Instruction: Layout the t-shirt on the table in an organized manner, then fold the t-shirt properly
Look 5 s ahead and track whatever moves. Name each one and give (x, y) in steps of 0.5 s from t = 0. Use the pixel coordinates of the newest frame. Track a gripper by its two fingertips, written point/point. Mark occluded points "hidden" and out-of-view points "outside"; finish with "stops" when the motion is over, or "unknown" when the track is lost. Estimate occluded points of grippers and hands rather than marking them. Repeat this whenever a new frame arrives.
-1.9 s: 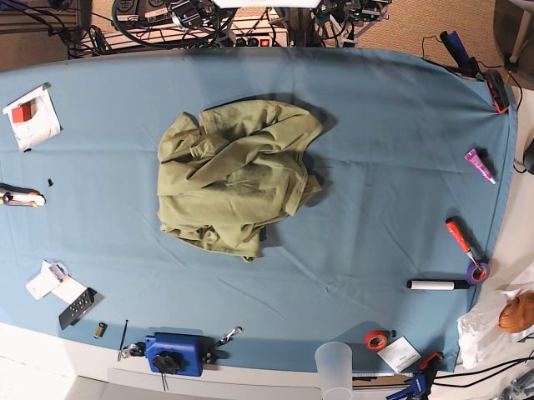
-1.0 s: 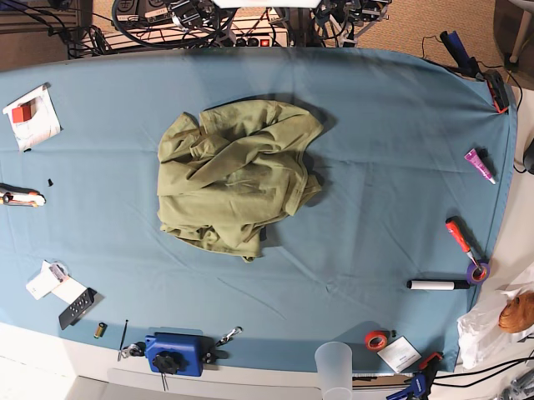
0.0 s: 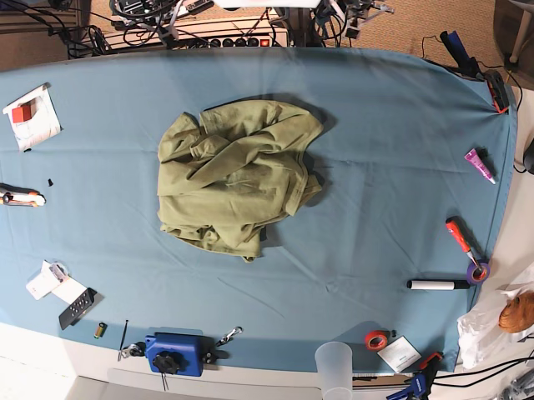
robot's left gripper: (346, 14)/(345, 13) (396, 6)/(395, 6) (391, 5)/(390, 5) (434, 6)/(433, 7) (436, 3)/(435, 3) (433, 13)/(432, 13) (430, 46)/(428, 46) (439, 102)/(430, 102) (429, 153)/(399, 145) (382, 144)/(340, 126) (372, 144)/(331, 123)
robot's right gripper: outside outside (181, 5)/(180, 5) (201, 4)/(200, 4) outside (164, 13)/(164, 14) (166, 40)/(166, 40) (155, 72)/(155, 73) (158, 83)/(140, 92) (160, 106)/(142, 115) (188, 114)/(173, 123)

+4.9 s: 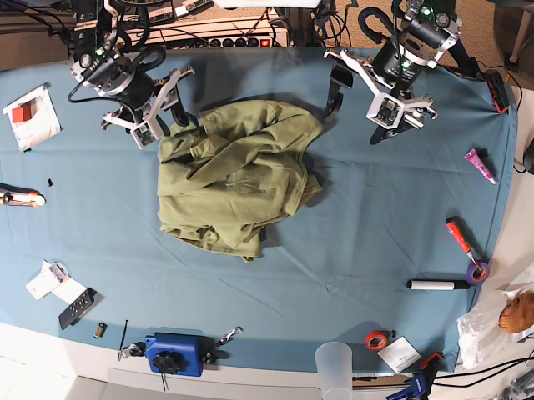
olive green t-shirt: (235, 175) (235, 175) (235, 175) (239, 181) (241, 179) (256, 174) (238, 173) (220, 173) (206, 163) (202, 160) (202, 160)
robot's left gripper: (372, 144)/(331, 123) (372, 144)/(331, 123) (372, 144)/(331, 123) (372, 144)/(331, 123) (372, 144)/(331, 123) (372, 147)/(331, 126) (372, 147)/(331, 126) (358, 148)/(318, 122) (334, 153)/(300, 122) (298, 179)/(266, 148) (297, 182)/(270, 152)
robot's right gripper: (186, 114)/(171, 123) (204, 117)/(188, 126) (196, 122)/(180, 131) (207, 129)/(192, 137) (222, 113)/(209, 122) (252, 103)/(251, 104) (232, 153)/(231, 154) (149, 162)/(148, 163) (114, 148)/(112, 148) (116, 143)/(114, 143) (116, 142)/(115, 142)

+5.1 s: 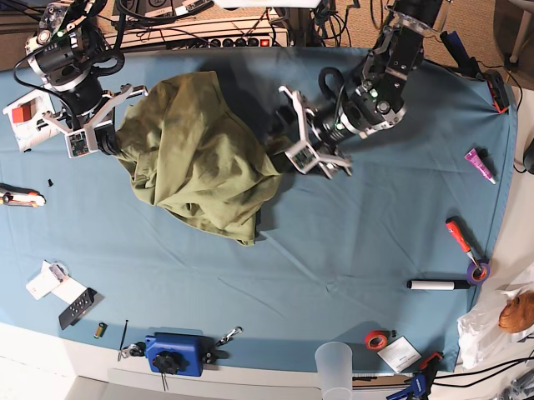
olive green t-shirt: (202, 160) (199, 163) (213, 195) (225, 209) (245, 205) (286, 211) (331, 216) (371, 214) (393, 209) (391, 207) (380, 207)
robot's left gripper: (288, 173)/(265, 146) (276, 167)/(275, 165) (347, 232)/(344, 231) (388, 243)/(386, 241) (401, 253)/(399, 252) (462, 275)/(459, 274) outside outside (476, 247)/(473, 245) (473, 250)/(470, 248) (407, 241)/(404, 239)
robot's right gripper: (116, 142)/(115, 142) (116, 149)/(114, 150) (102, 209)/(101, 209) (93, 245)/(92, 245) (112, 243)/(94, 247) (141, 237)/(124, 243) (241, 212)/(227, 226) (248, 214)/(233, 228) (241, 215)/(225, 228) (255, 192)/(241, 206) (255, 192)/(241, 206)

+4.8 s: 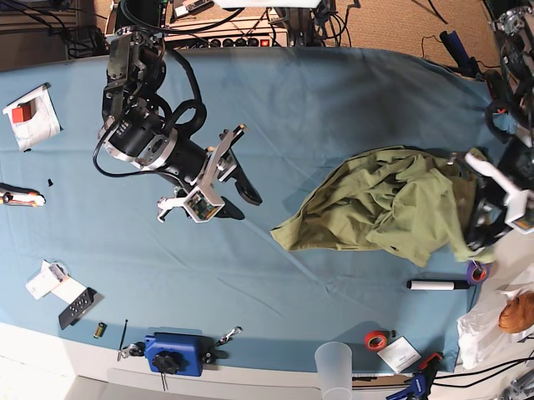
olive green t-shirt: (390, 207) (365, 206) (340, 206) (320, 203) (305, 198) (295, 195) stops
robot's left gripper: (467, 255)/(465, 254) (345, 241)/(342, 239) (233, 241)/(230, 239) (165, 253)/(164, 251) (186, 259)/(165, 237) (287, 285)/(262, 268) (373, 269)/(347, 257) (400, 254)/(374, 243) (394, 253)/(368, 243) stops
robot's right gripper: (255, 192)/(241, 206) (223, 204)/(207, 215) (143, 214)/(126, 218) (113, 209)/(97, 212) (95, 208)/(78, 210) (141, 193)/(125, 199) (209, 190)/(194, 199) (248, 191)/(234, 199) (243, 198)/(229, 206) (242, 185)/(242, 186) (224, 175)/(224, 175)

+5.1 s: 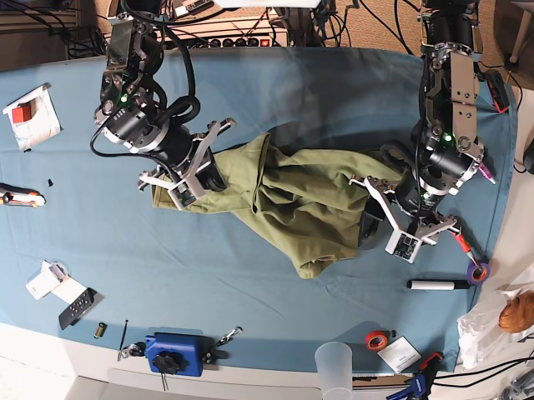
olive green t-shirt: (295, 194) (295, 194) (295, 192) (295, 190) (294, 177) (292, 173) (291, 170) (291, 169) (291, 167) (289, 160) (285, 149)
robot's right gripper: (224, 176)/(223, 176) (260, 182)/(243, 194) (266, 169)/(252, 177) (254, 169)/(252, 171) (246, 148)/(244, 150) (250, 137)/(237, 147) (230, 135)/(228, 135) (230, 123)/(227, 126) (217, 118)/(216, 119) (165, 95)/(164, 96) (167, 45)/(152, 52)

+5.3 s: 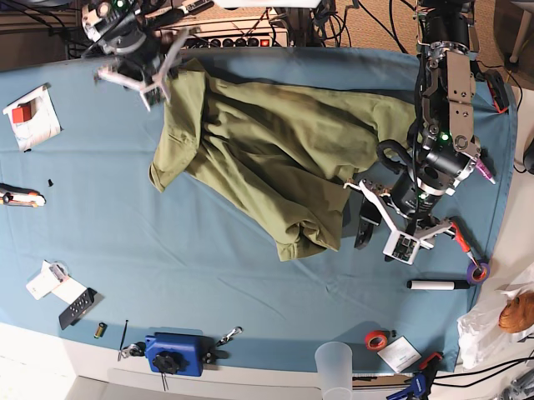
olive green t-shirt: (284, 147) (284, 147) (284, 147) (276, 143) (262, 138) (249, 132) (244, 131) (241, 134) (237, 148) stops
robot's left gripper: (389, 262)/(362, 252) (389, 262)/(363, 252) (387, 263)/(360, 252) (387, 263)/(360, 252) (386, 262)/(359, 251) (317, 220)/(297, 199) (263, 208)/(250, 183) (233, 210)/(232, 208) (183, 269)/(182, 267) (215, 277)/(195, 255) (308, 233)/(289, 217)
robot's right gripper: (174, 74)/(160, 81) (186, 110)/(172, 116) (209, 102)/(195, 110) (177, 103)/(175, 104) (143, 97)/(141, 98) (121, 83)/(118, 84) (126, 80)/(113, 83) (127, 81)/(113, 83) (127, 81)/(113, 84) (128, 87)/(114, 90) (125, 111)/(111, 114)

